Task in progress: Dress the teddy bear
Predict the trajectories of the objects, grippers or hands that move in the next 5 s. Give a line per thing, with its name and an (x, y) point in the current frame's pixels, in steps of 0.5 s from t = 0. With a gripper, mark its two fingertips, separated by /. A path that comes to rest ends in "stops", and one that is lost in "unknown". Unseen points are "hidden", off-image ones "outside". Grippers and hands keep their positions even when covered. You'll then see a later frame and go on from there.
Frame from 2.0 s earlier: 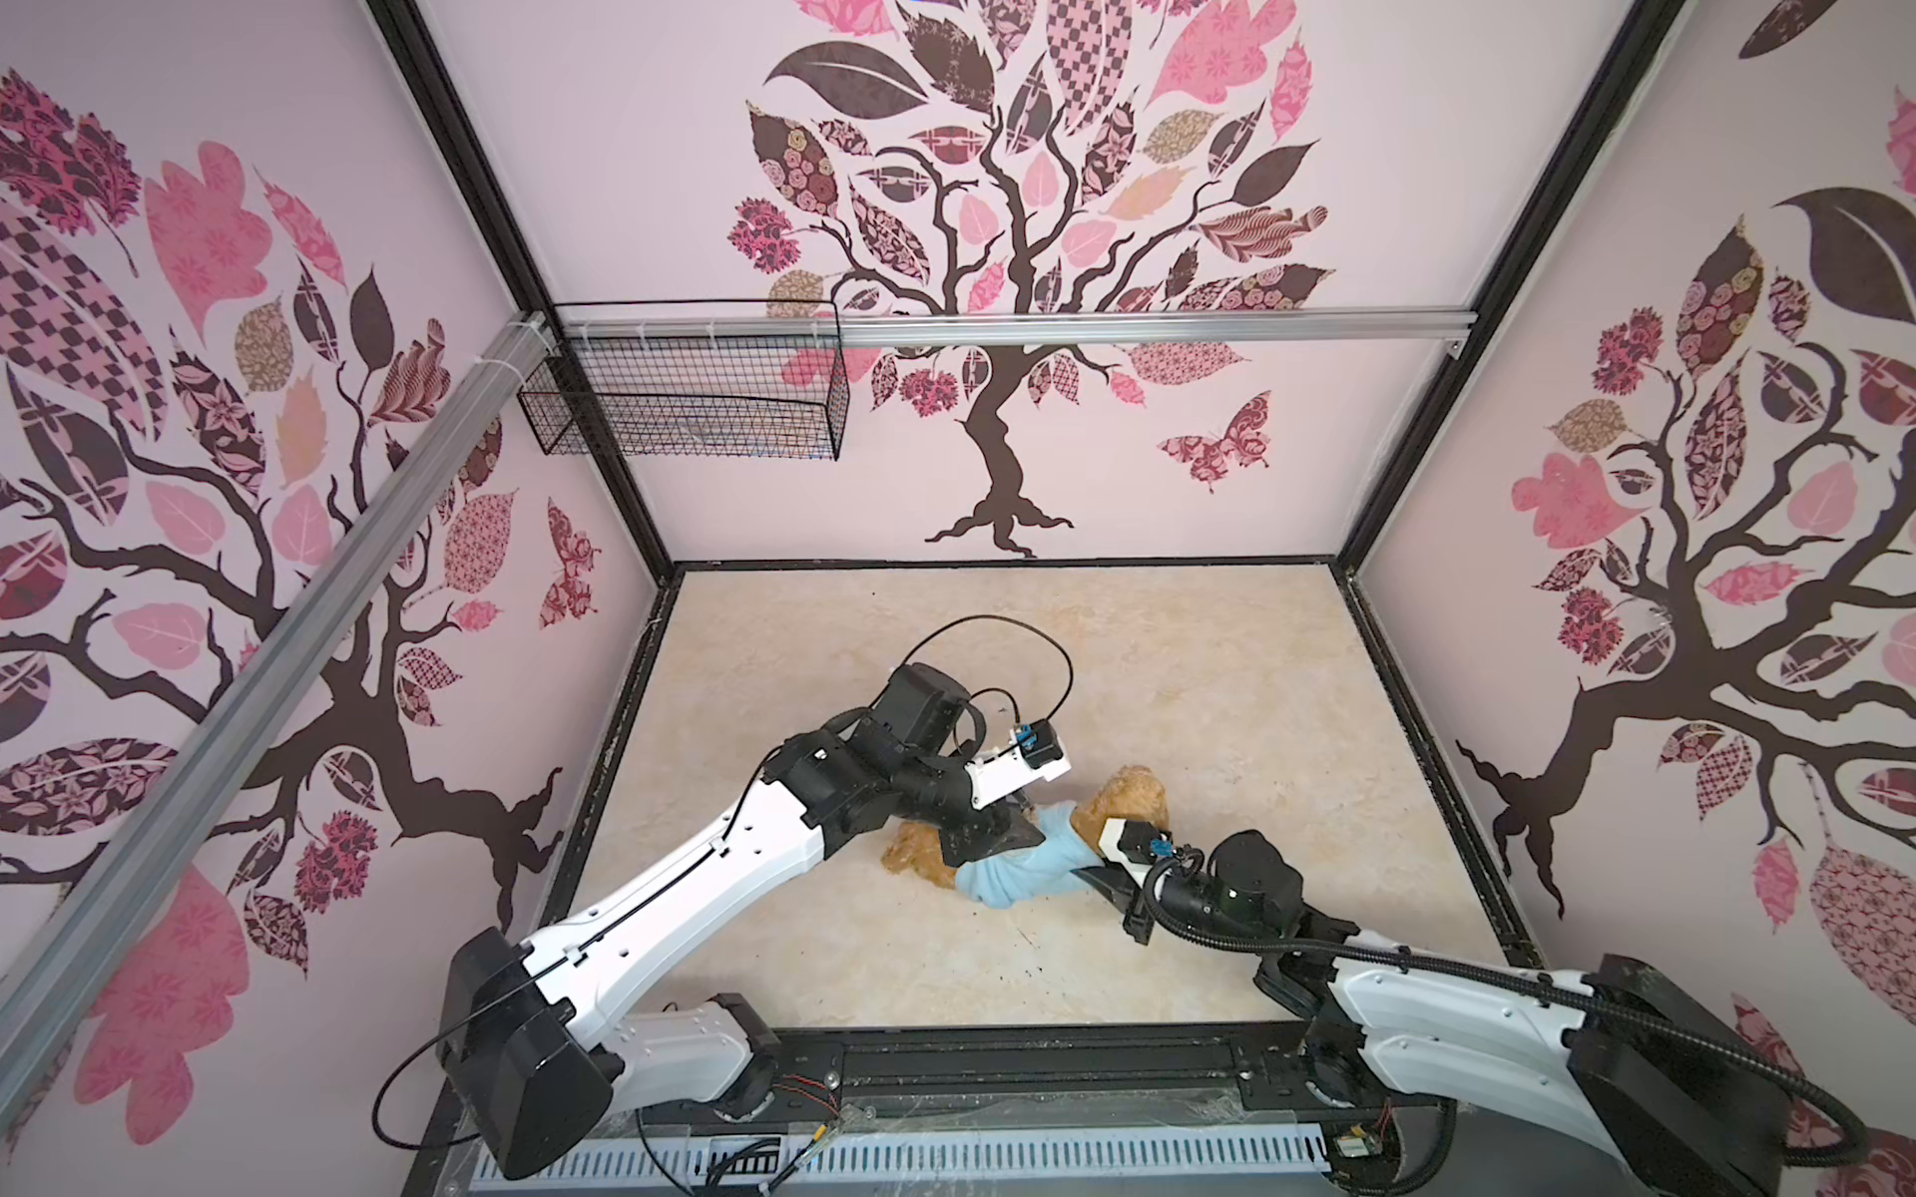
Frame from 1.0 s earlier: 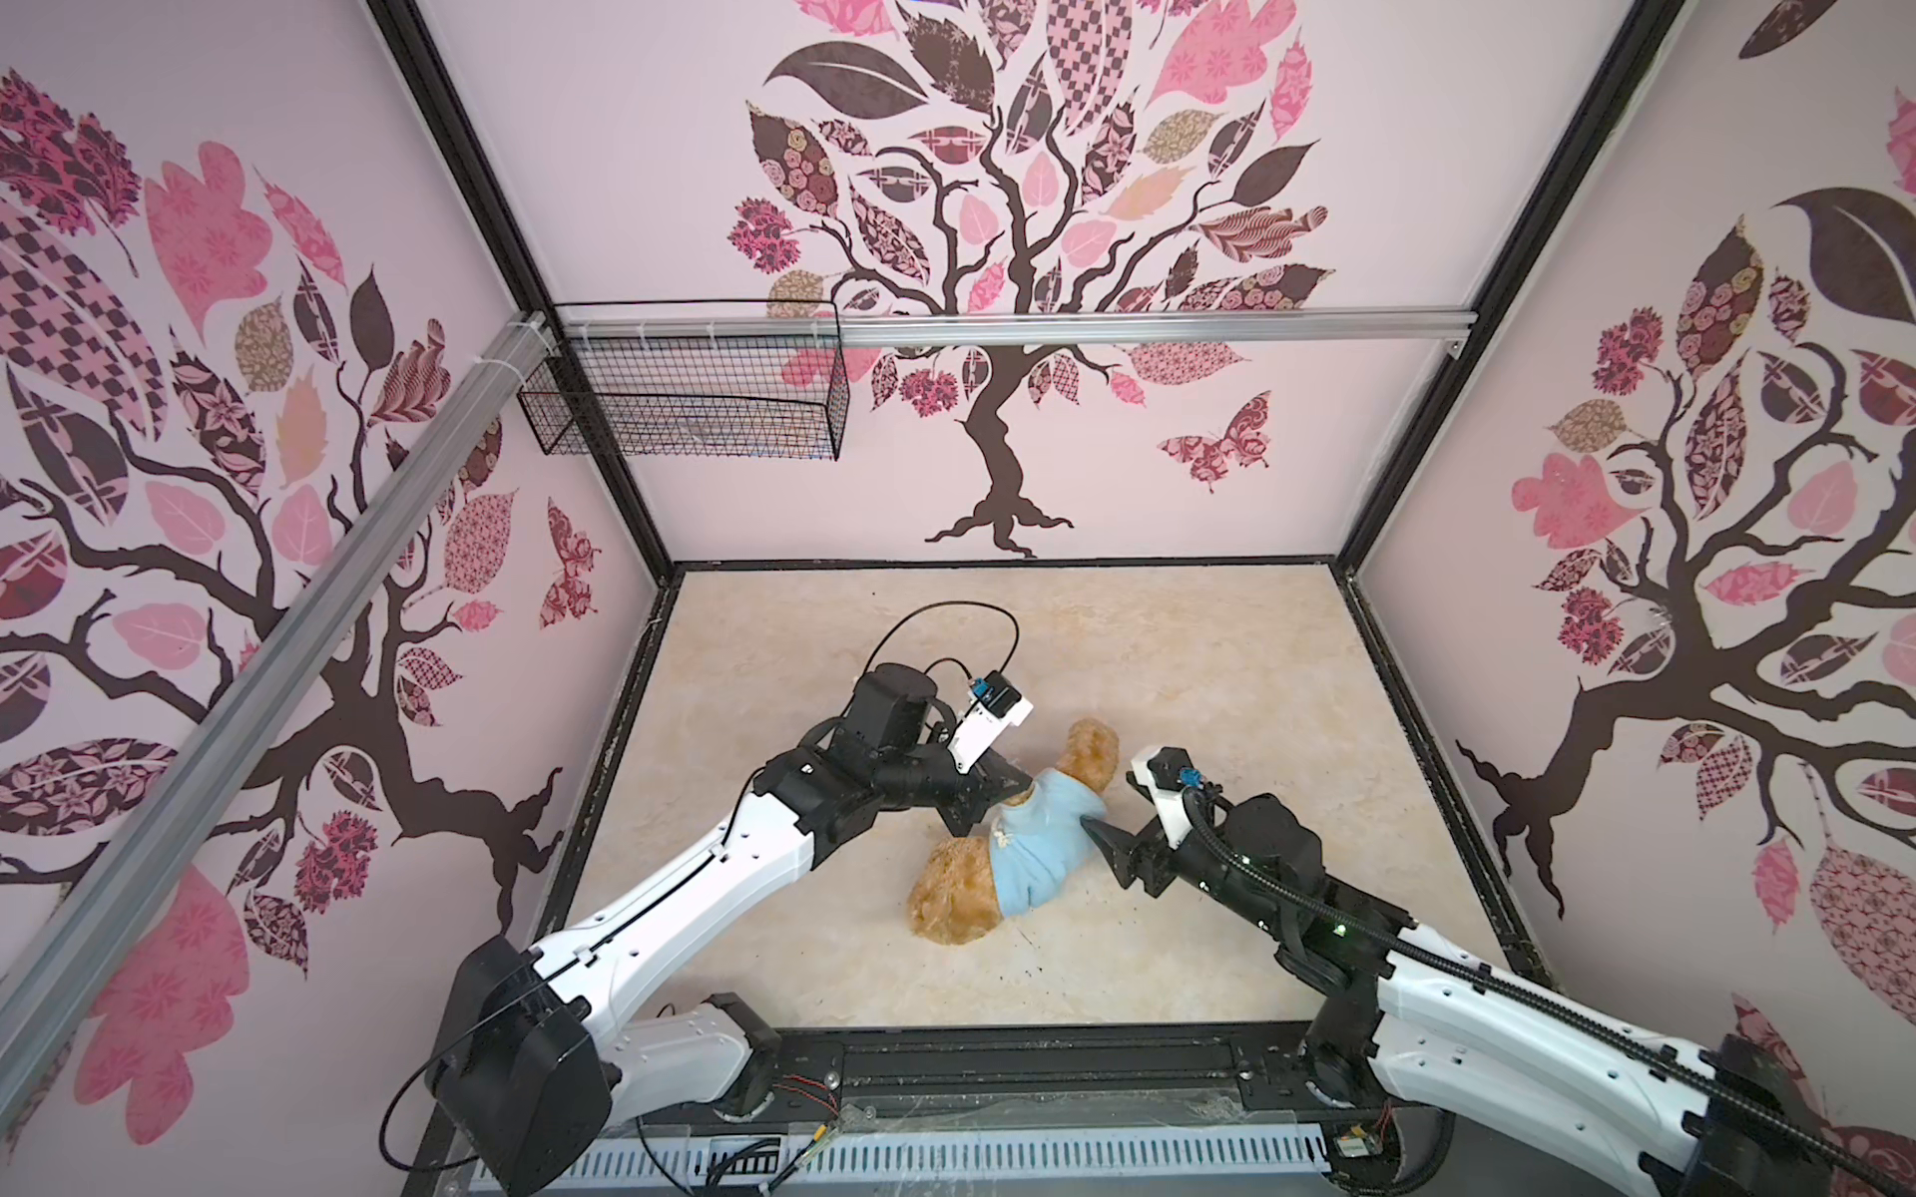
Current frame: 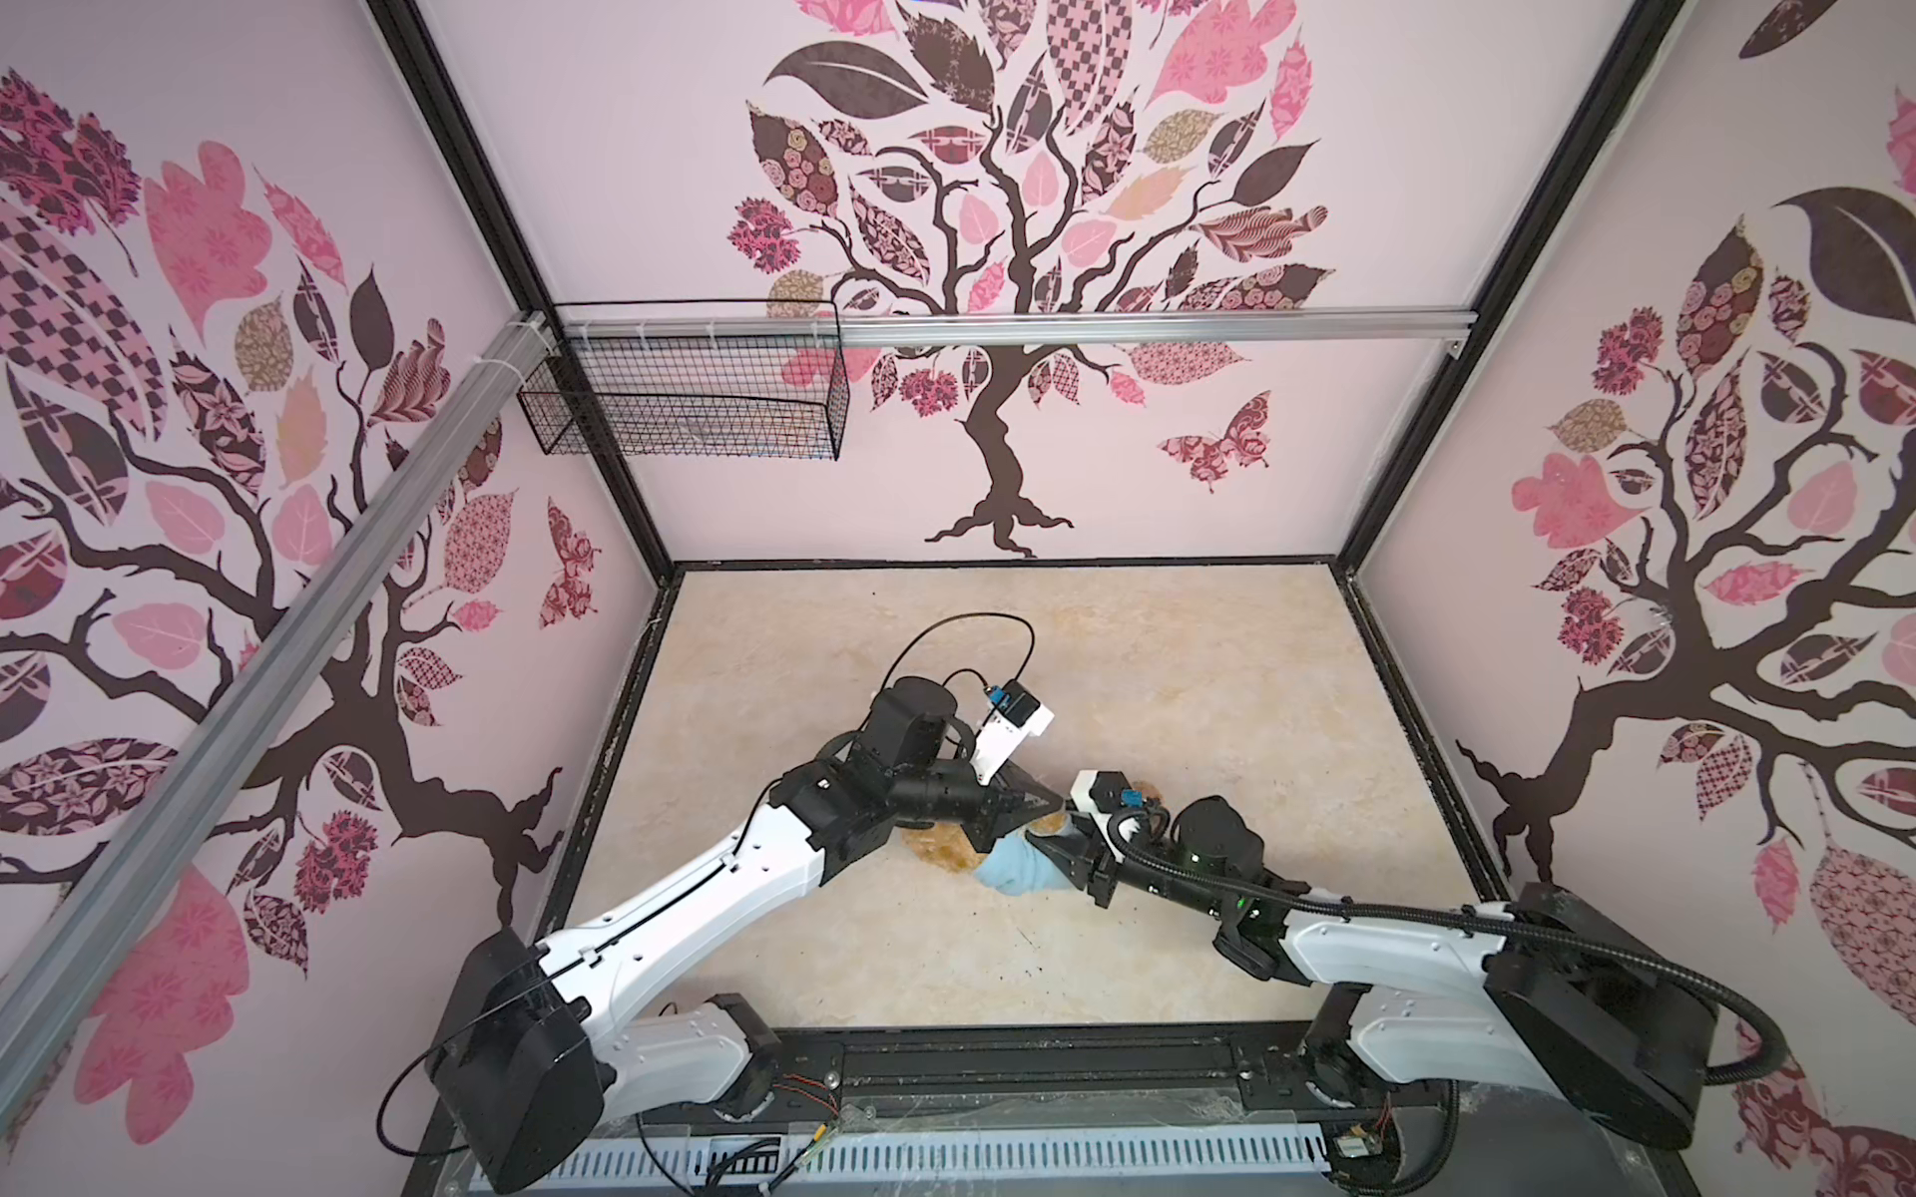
brown teddy bear: (1012, 835) (1018, 847) (973, 772) (943, 806) (951, 836) (958, 857) (958, 867) (975, 865) (989, 853) (1015, 838) (1019, 834)
light blue shirt: (1024, 847) (1045, 847) (982, 784) (965, 808) (976, 828) (984, 848) (987, 856) (1000, 856) (1003, 846) (1012, 835) (1016, 833)
robot's left gripper: (1059, 801)/(1060, 802) (1026, 759)/(1027, 760) (1006, 764)/(1013, 769) (933, 778)/(983, 800) (881, 764)/(935, 758) (924, 782)/(977, 786) (940, 790)/(995, 794) (959, 808)/(995, 811) (986, 759)/(1027, 764) (1010, 810)/(1060, 851) (1006, 816)/(1038, 865)
robot's right gripper: (1029, 834)/(1042, 807) (1038, 833)/(1069, 778) (1095, 757)/(1141, 726) (1009, 791)/(1036, 759) (1001, 841)/(1012, 828) (1010, 892)/(1021, 879) (1013, 888)/(1022, 876) (1025, 805)/(1047, 782) (1066, 791)/(1084, 784) (1071, 847)/(1091, 837) (1092, 829)/(1123, 814)

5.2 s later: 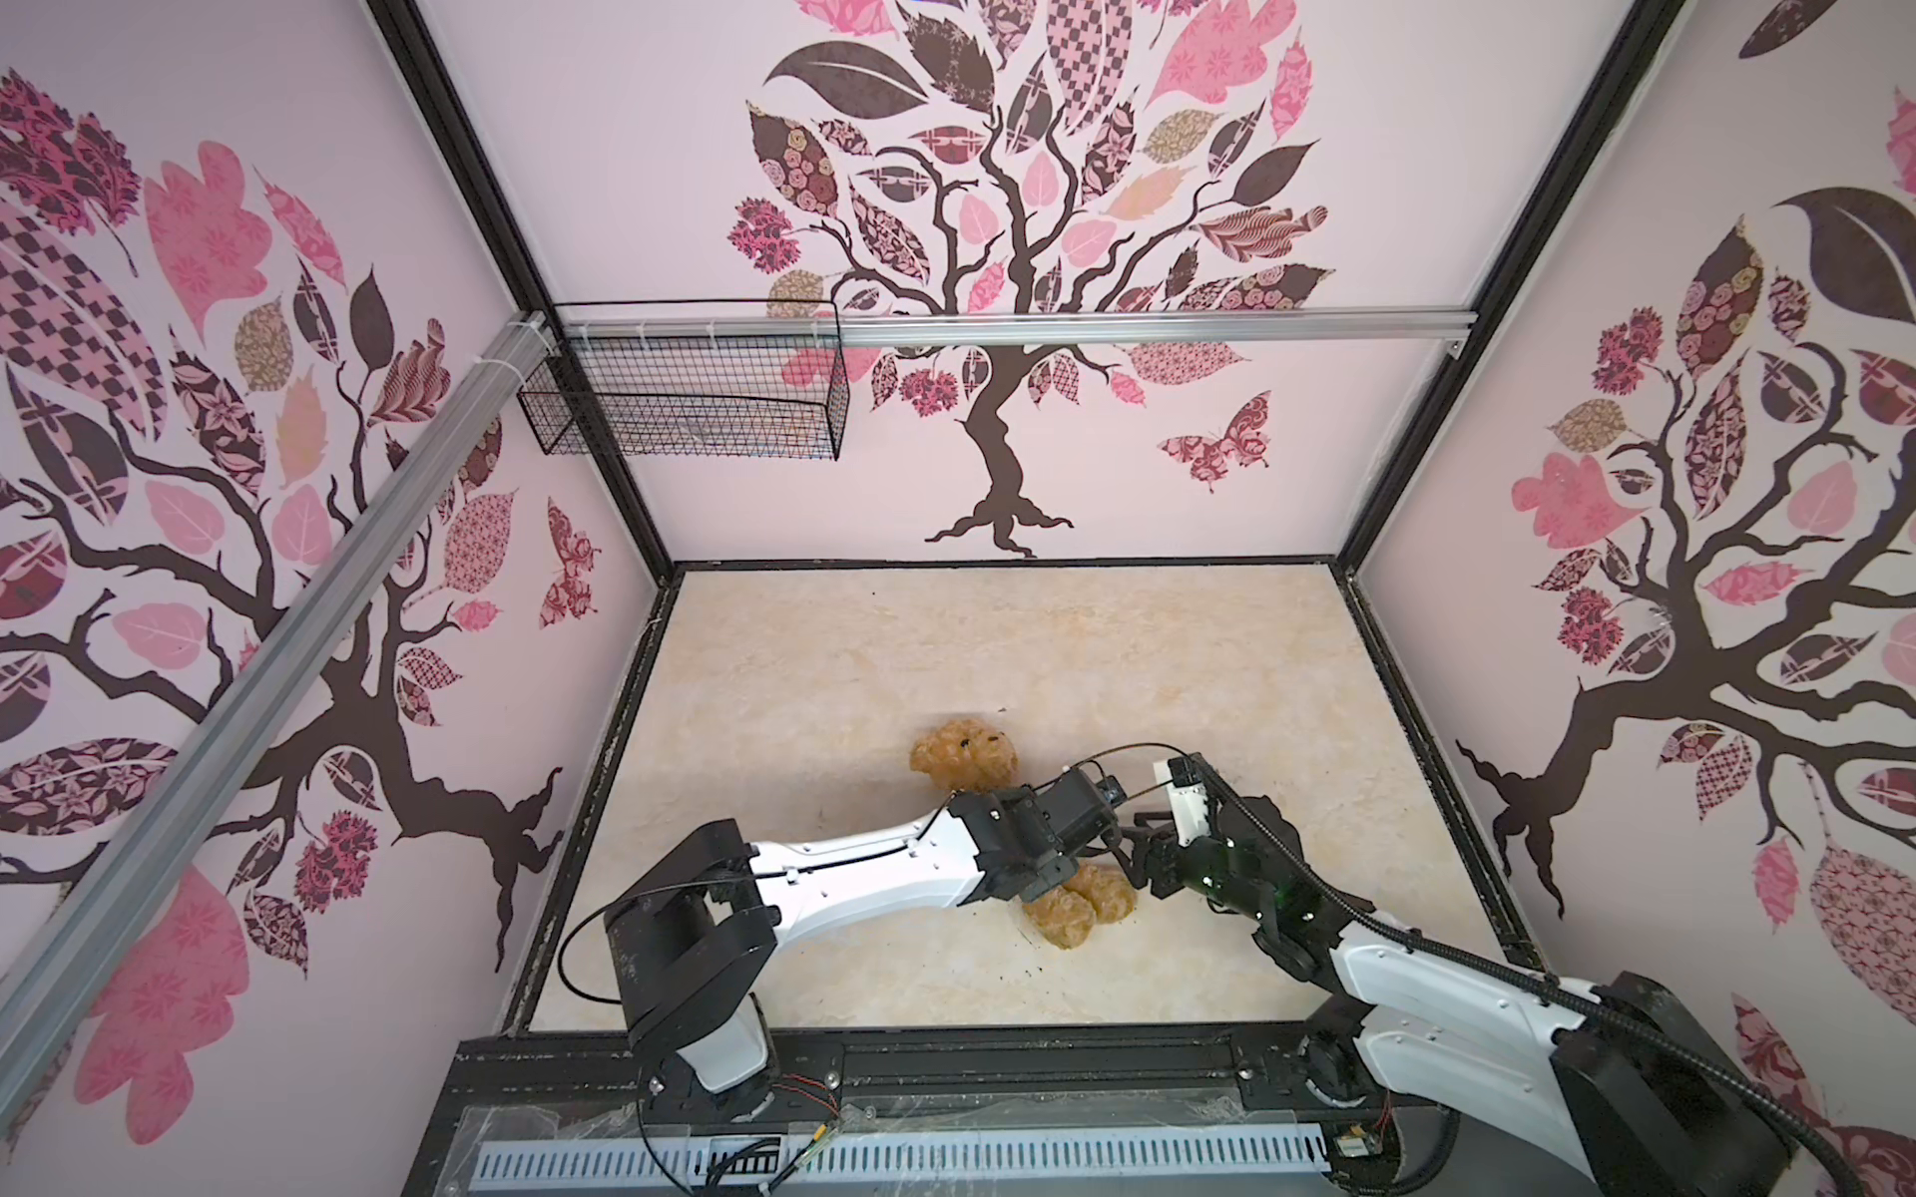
brown teddy bear: (1021, 832) (1021, 834) (1021, 837) (1033, 840) (1028, 837) (1030, 830) (1039, 829) (1044, 829) (1048, 829) (1024, 857) (1006, 886)
light blue shirt: (1018, 832) (1018, 835) (1018, 840) (1025, 843) (1026, 833) (1029, 825) (1039, 821) (1044, 817) (1048, 814) (1039, 837) (1036, 869)
robot's left gripper: (1021, 809)/(1048, 854) (1044, 815)/(1051, 823) (1059, 817)/(1060, 819) (1067, 827)/(1068, 829) (1080, 836)/(1081, 837) (1089, 842)/(1090, 843) (1074, 853)/(1074, 855) (1071, 844)/(1072, 845) (1066, 856)/(1069, 860) (1029, 792)/(1061, 835) (998, 784)/(1022, 846)
robot's right gripper: (1102, 833)/(1134, 820) (1103, 837)/(1134, 822) (1075, 843)/(1104, 811) (1066, 841)/(1090, 805) (1072, 819)/(1092, 796) (1068, 810)/(1087, 796) (1086, 805)/(1105, 802) (1089, 797)/(1108, 800) (1091, 798)/(1096, 795) (1068, 808)/(1072, 799) (1053, 856)/(1054, 842)

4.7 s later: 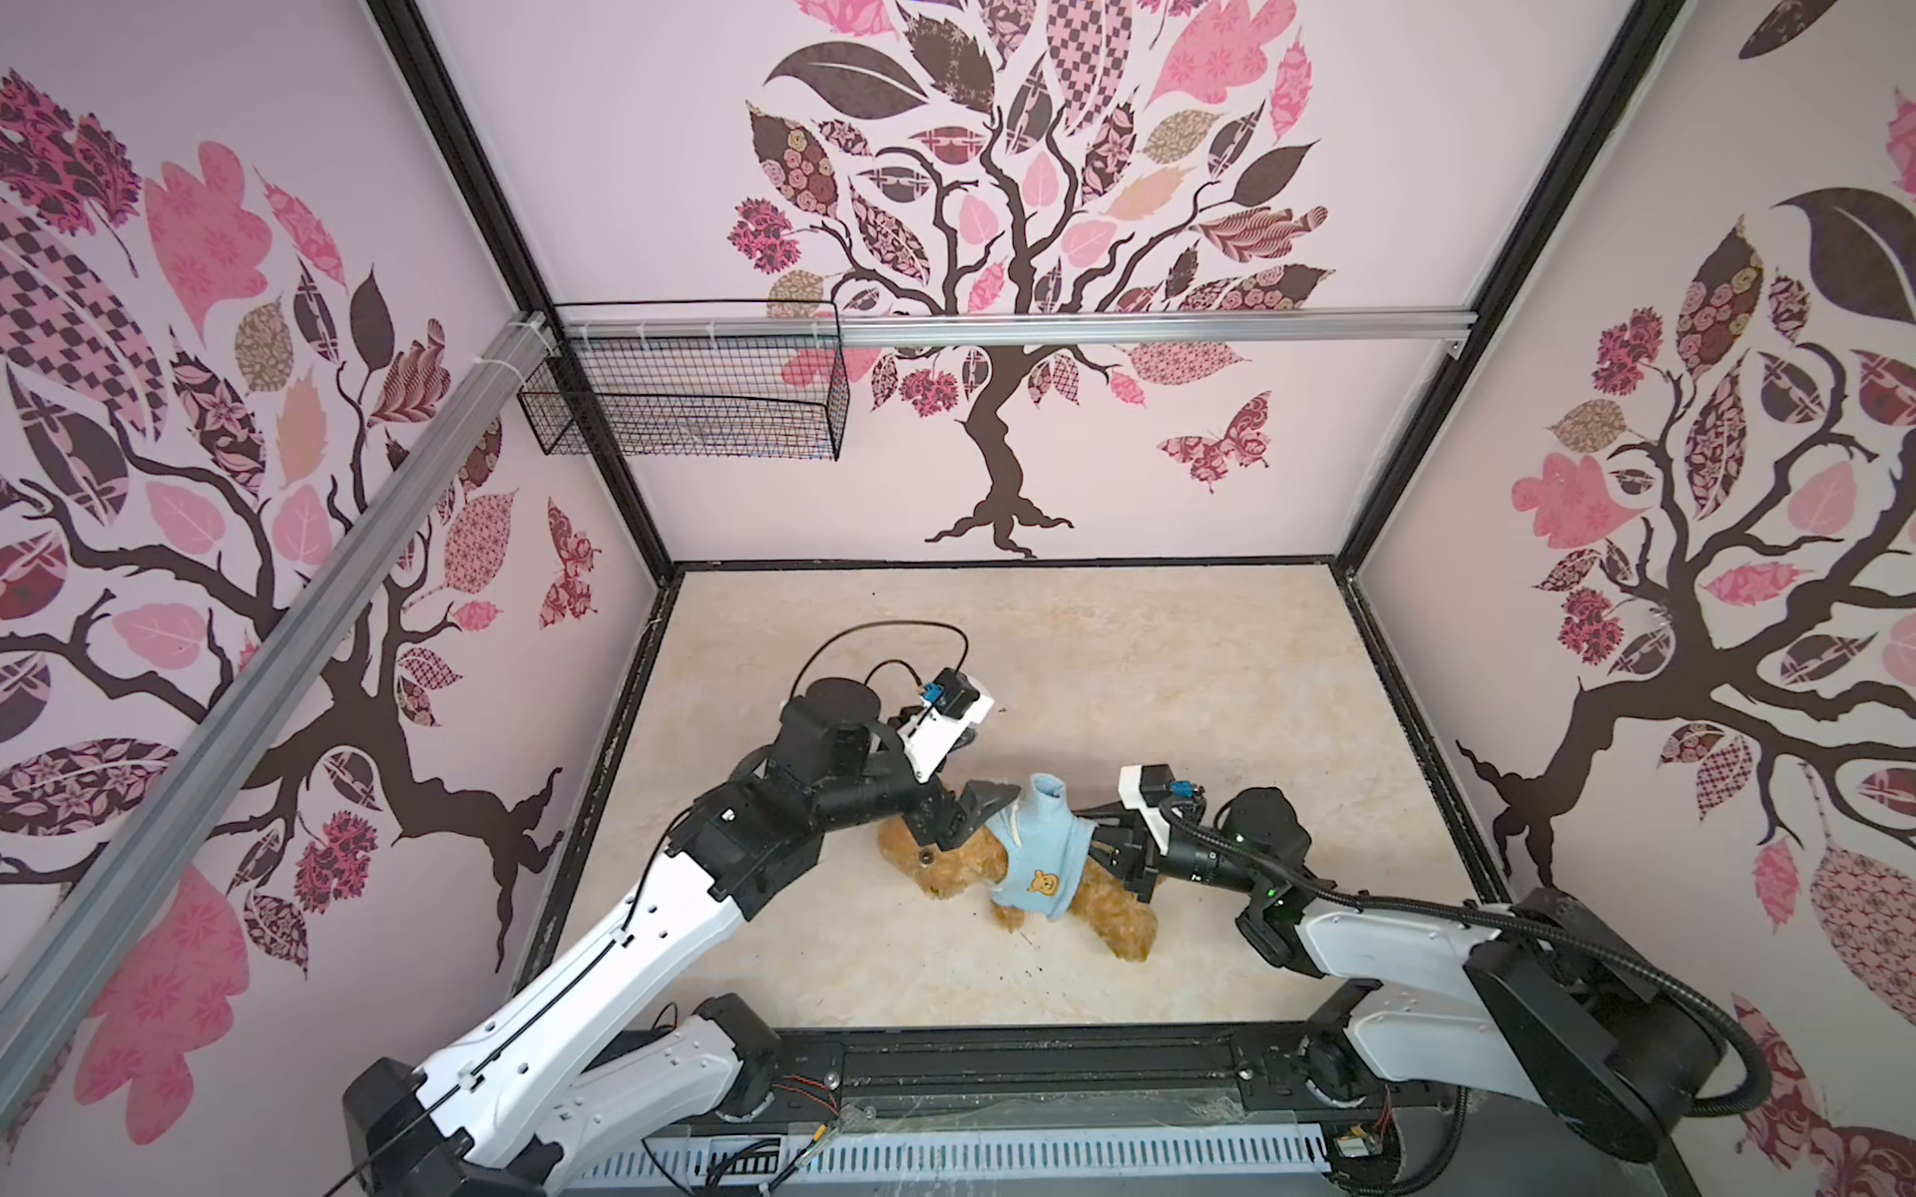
brown teddy bear: (1015, 868) (1003, 892) (1003, 889) (985, 850) (985, 838) (987, 852) (1003, 880) stops
light blue shirt: (1036, 847) (1036, 874) (1036, 871) (1015, 829) (1015, 814) (1020, 828) (1030, 853) stops
robot's left gripper: (980, 740)/(1019, 794) (1014, 797)/(1030, 862) (1033, 826)/(1037, 848) (1007, 812)/(1008, 818) (1008, 802)/(1010, 807) (1015, 814)/(1017, 818) (999, 817)/(1008, 866) (1037, 841)/(1039, 854) (1029, 845)/(1029, 853) (1027, 834)/(1029, 853) (1033, 826)/(1036, 855)
robot's right gripper: (1060, 831)/(1062, 819) (1053, 851)/(1054, 837) (1053, 846)/(1054, 831) (1076, 822)/(1103, 774) (1053, 841)/(1078, 773) (1028, 836)/(1047, 782) (1046, 849)/(1050, 837) stops

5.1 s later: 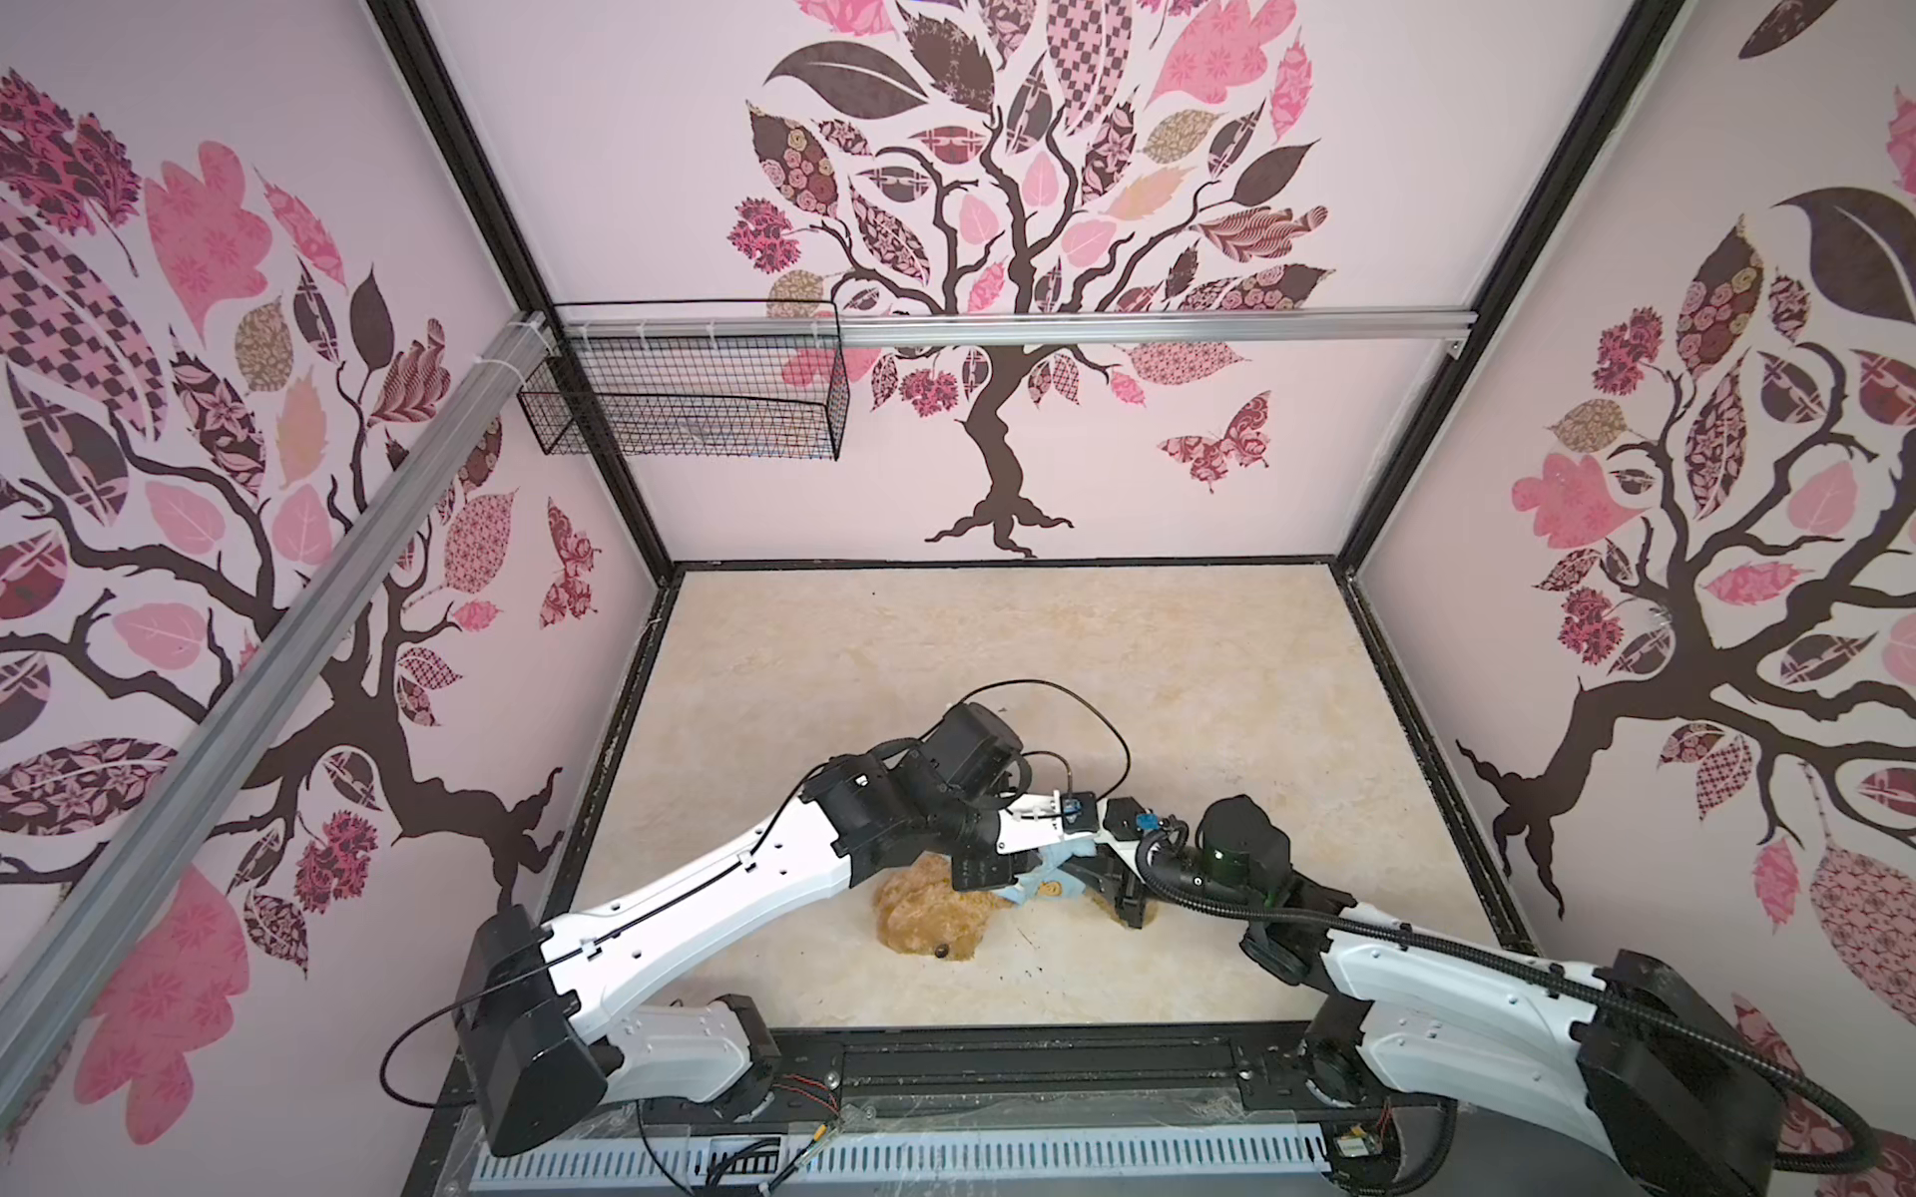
brown teddy bear: (1000, 886) (1000, 878) (1000, 869) (1001, 877) (1003, 889) (1001, 875) (998, 854) (1011, 854) (1027, 863) stops
robot's left gripper: (1037, 829)/(1039, 861) (1048, 849)/(1048, 851) (1035, 818)/(1035, 820) (1015, 807)/(1015, 809) (1028, 833)/(1033, 856) (1038, 832)/(1045, 864) (1038, 792)/(1039, 794) (1032, 786)/(1033, 787) (1051, 788)/(1053, 789) (1064, 794)/(1066, 795) (1068, 794)/(1069, 795)
robot's right gripper: (1047, 859)/(1050, 846) (1047, 858)/(1054, 837) (1058, 840)/(1068, 822) (1054, 834)/(1059, 824) (1051, 858)/(1055, 848) (1048, 859)/(1051, 850) (1057, 835)/(1064, 824) (1057, 834)/(1090, 802) (1066, 821)/(1107, 770) (1033, 820)/(1058, 779) (1032, 825)/(1053, 797)

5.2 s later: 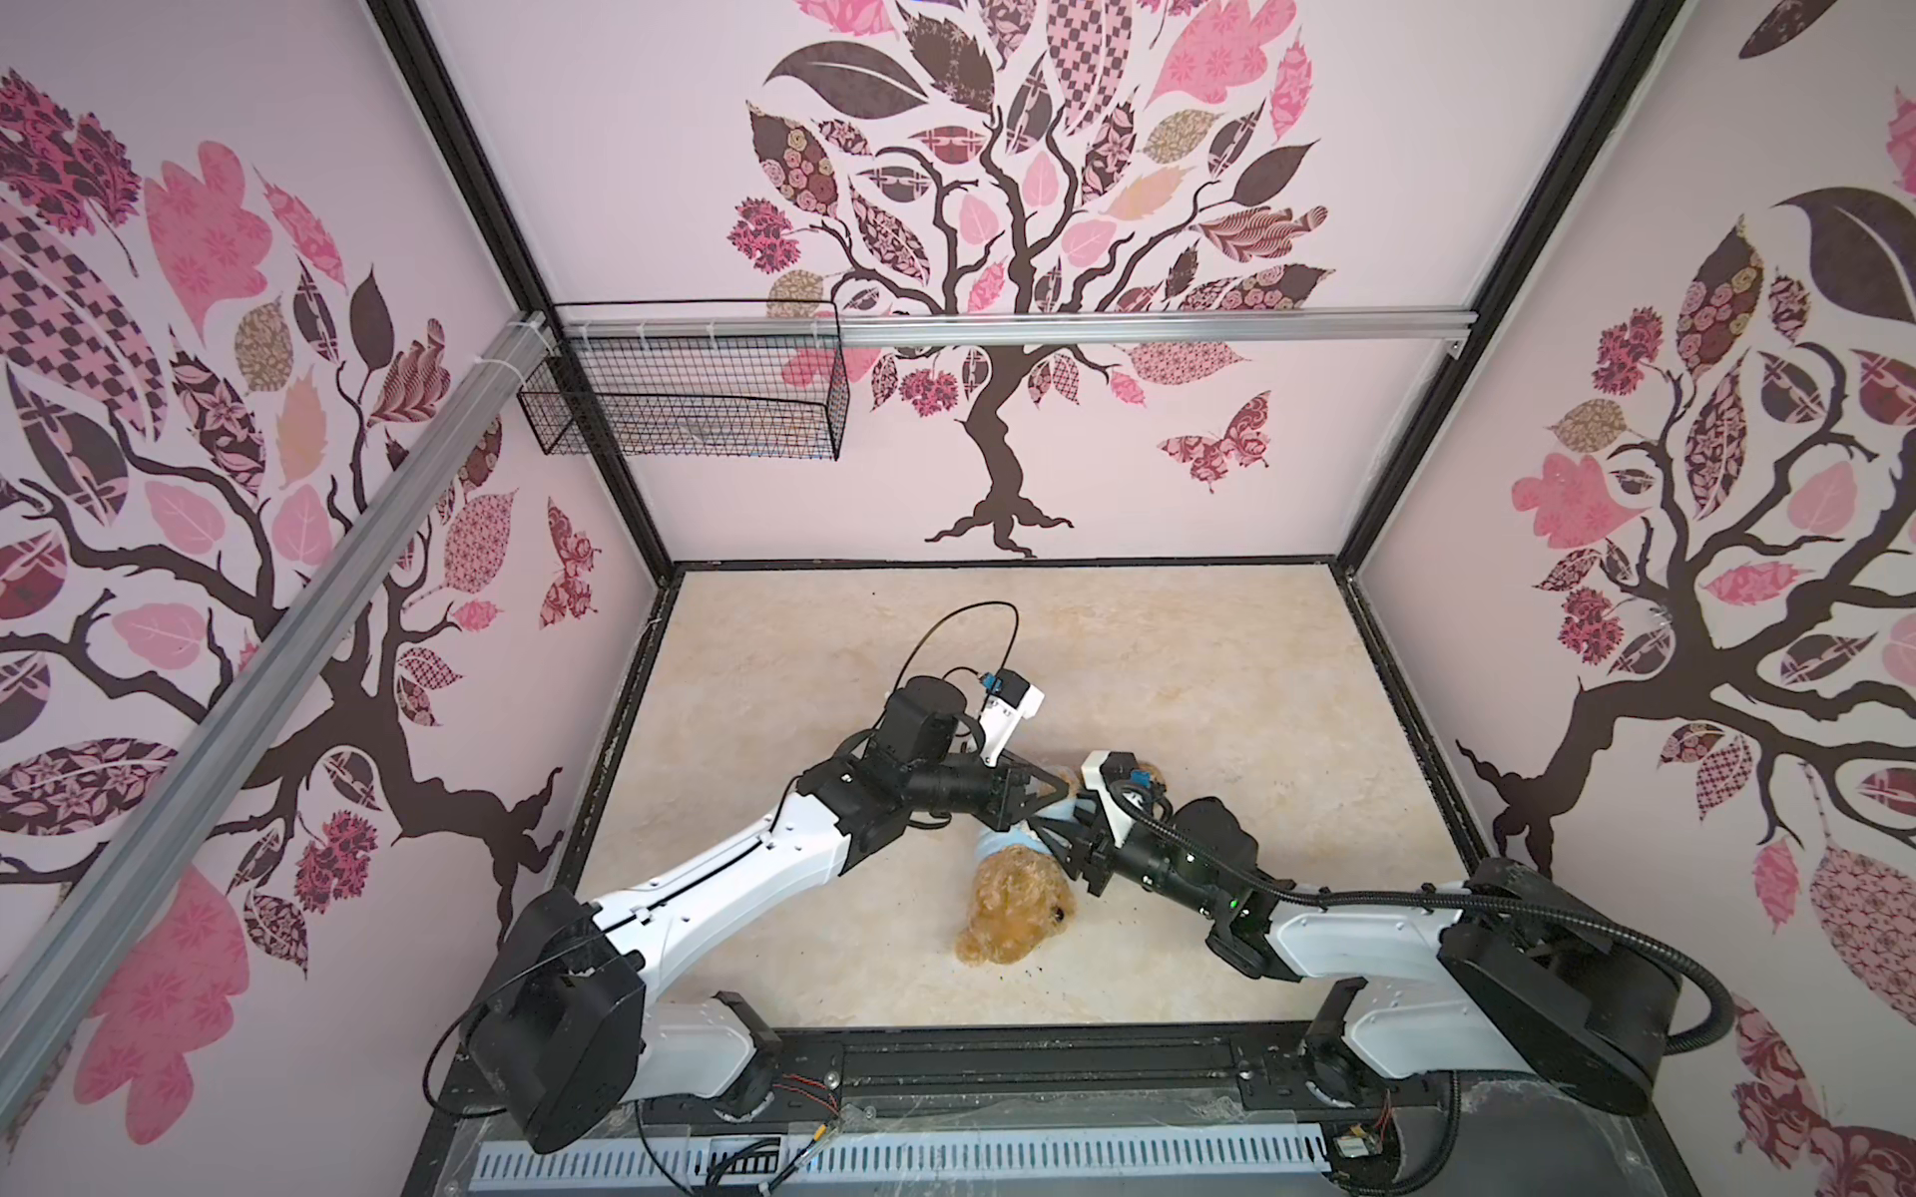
brown teddy bear: (1036, 856) (1051, 874) (1054, 882) (1046, 878) (1053, 871) (1078, 856) (1048, 781) (1003, 781) (1014, 789) (1024, 787) (1039, 781)
light blue shirt: (1033, 823) (1036, 847) (1036, 855) (1031, 855) (1035, 850) (1060, 829) (1042, 766) (1003, 769) (1010, 777) (1021, 777) (1040, 775)
robot's left gripper: (1064, 787)/(1065, 788) (1050, 804)/(1055, 808) (1055, 796)/(1070, 810) (1065, 818)/(1066, 819) (1077, 816)/(1078, 816) (1080, 777)/(1081, 777) (1030, 713)/(1038, 710) (890, 695)/(928, 677) (935, 830)/(980, 823) (967, 846)/(984, 841) (971, 819)/(978, 817)
robot's right gripper: (1030, 821)/(1049, 796) (1041, 837)/(1049, 825) (1040, 850)/(1047, 839) (1039, 852)/(1059, 819) (1039, 838)/(1057, 810) (1047, 830)/(1073, 793) (1073, 802)/(1113, 766) (1053, 782)/(1090, 757) (1013, 725)/(1036, 712) (1019, 722)/(1021, 721) (1088, 723)/(1089, 723)

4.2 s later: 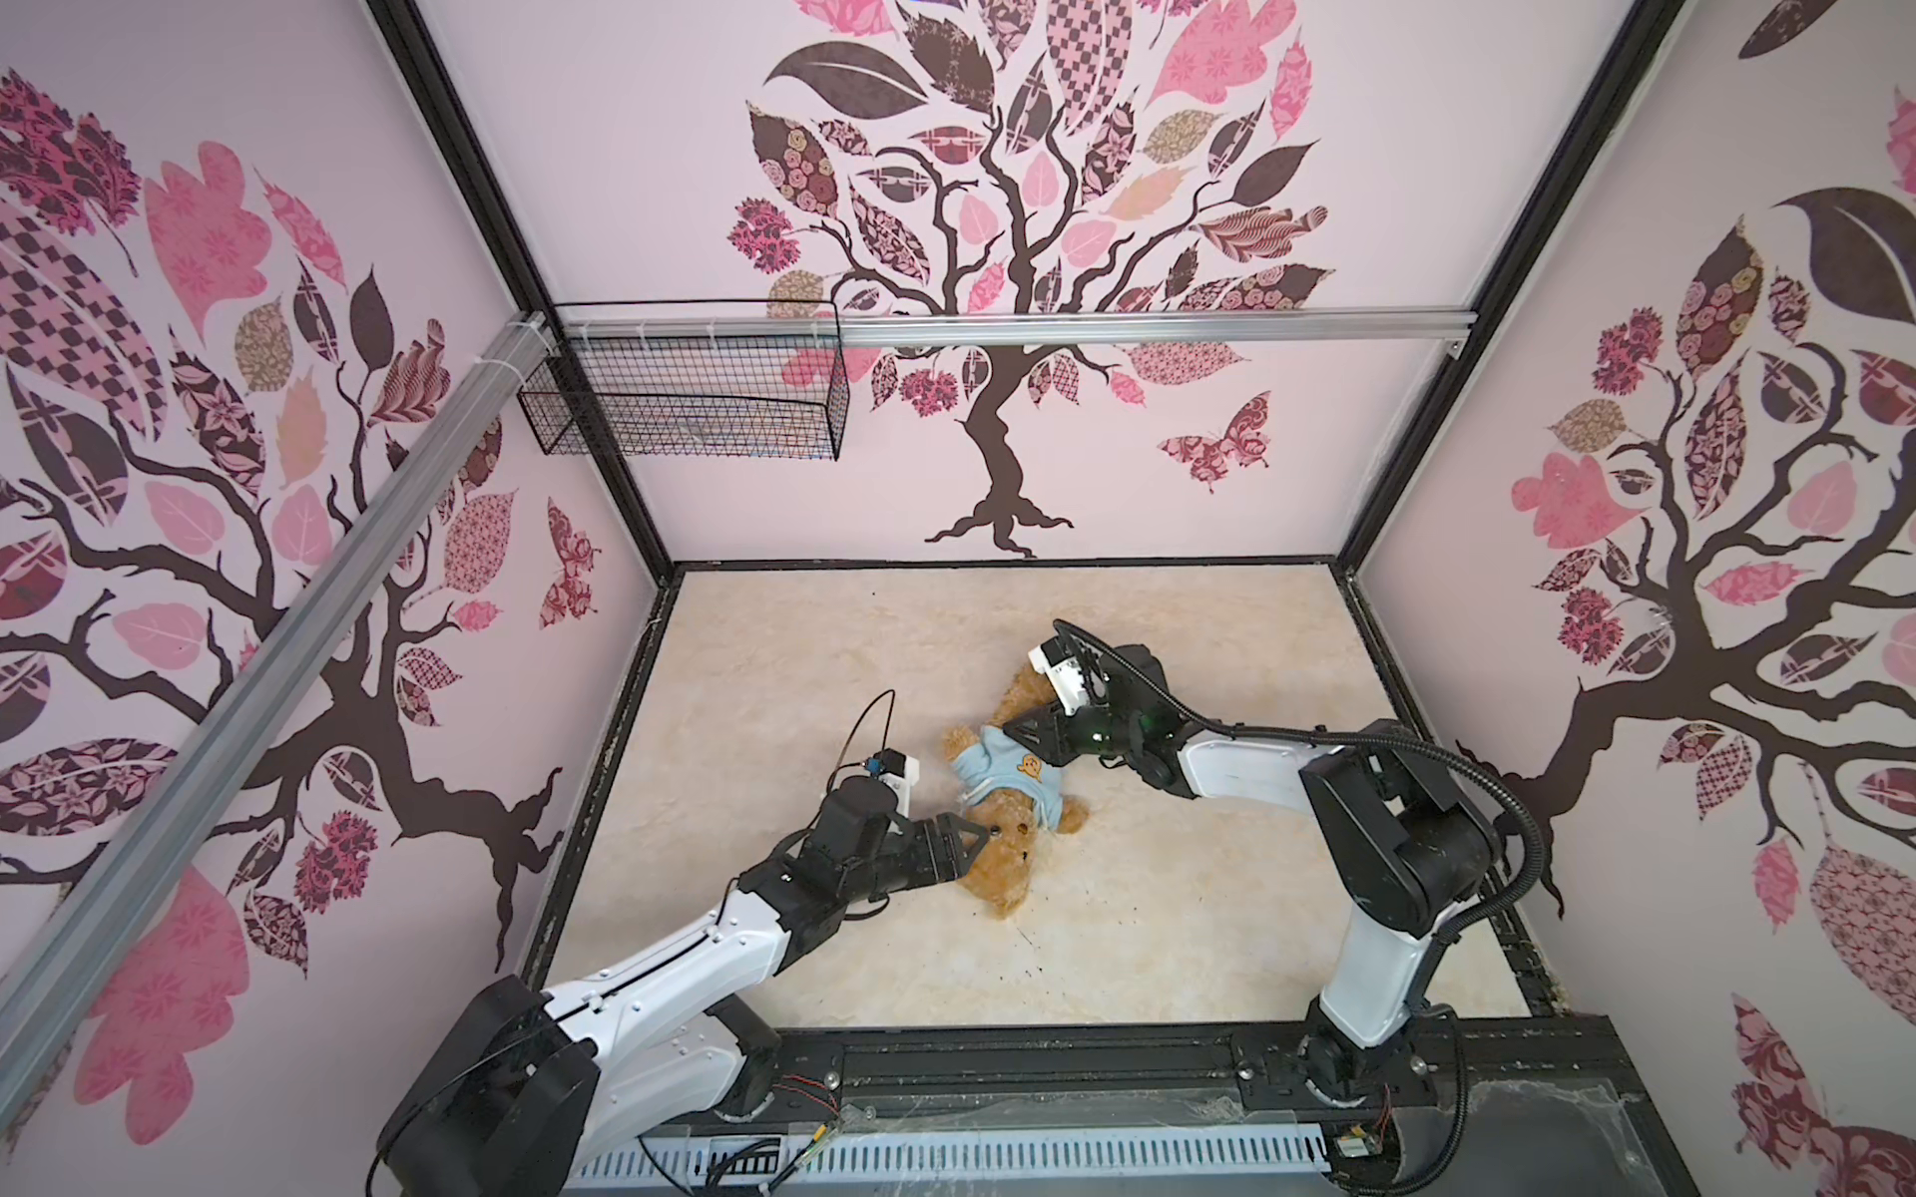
brown teddy bear: (1015, 790) (1030, 785) (1045, 779) stops
light blue shirt: (1009, 778) (1028, 776) (1047, 774) (1061, 773) (1054, 777) stops
robot's left gripper: (943, 847)/(986, 836) (970, 837)/(974, 836) (959, 794)/(985, 791) (932, 737)/(977, 735) (976, 828)/(1008, 826) (971, 766)/(1008, 763) (1040, 789)/(1056, 795) (1044, 793)/(1072, 808) (853, 672)/(915, 679) (718, 732)/(793, 717) (721, 727)/(792, 715)
robot's right gripper: (1005, 726)/(1012, 723) (1054, 715)/(1055, 714) (1111, 738)/(1116, 738) (1115, 675)/(1142, 672) (1112, 743)/(1136, 741) (1107, 797)/(1126, 796) (1136, 762)/(1161, 757) (1149, 741)/(1185, 736) (1203, 698)/(1282, 698) (1236, 736)/(1312, 744) (1213, 723)/(1285, 726)

